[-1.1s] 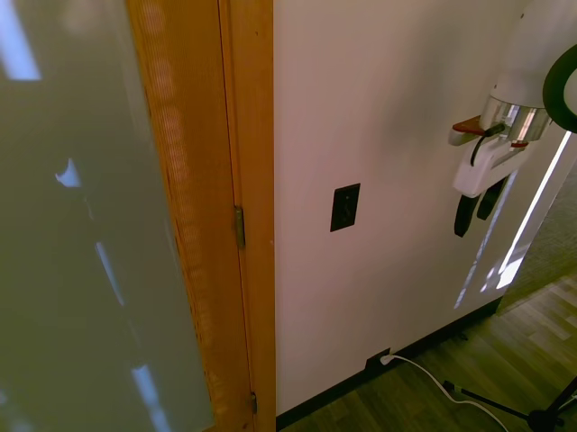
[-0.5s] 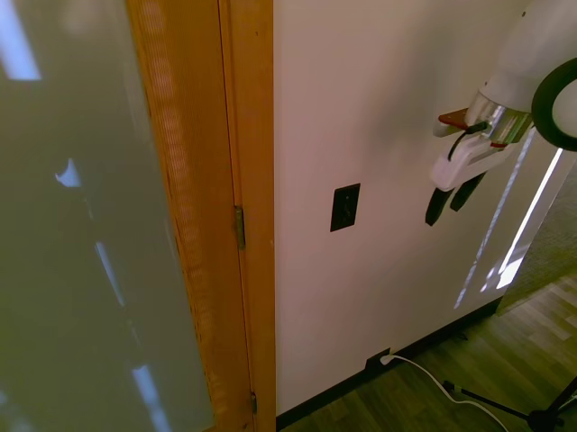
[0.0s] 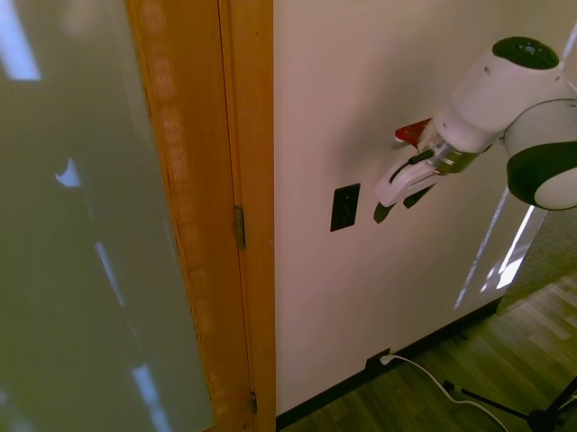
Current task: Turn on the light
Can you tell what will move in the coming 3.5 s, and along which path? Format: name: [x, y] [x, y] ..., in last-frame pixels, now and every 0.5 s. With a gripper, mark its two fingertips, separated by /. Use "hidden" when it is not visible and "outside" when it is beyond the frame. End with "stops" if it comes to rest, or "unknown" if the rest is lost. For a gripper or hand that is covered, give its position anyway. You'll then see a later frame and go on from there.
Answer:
robot gripper: [377, 222]/[407, 207] [364, 226]/[395, 213] [352, 227]/[384, 216] [343, 225]/[374, 215] [334, 223]/[364, 214] [332, 221]/[358, 214] [337, 219]/[350, 215] [344, 218]/[348, 217]

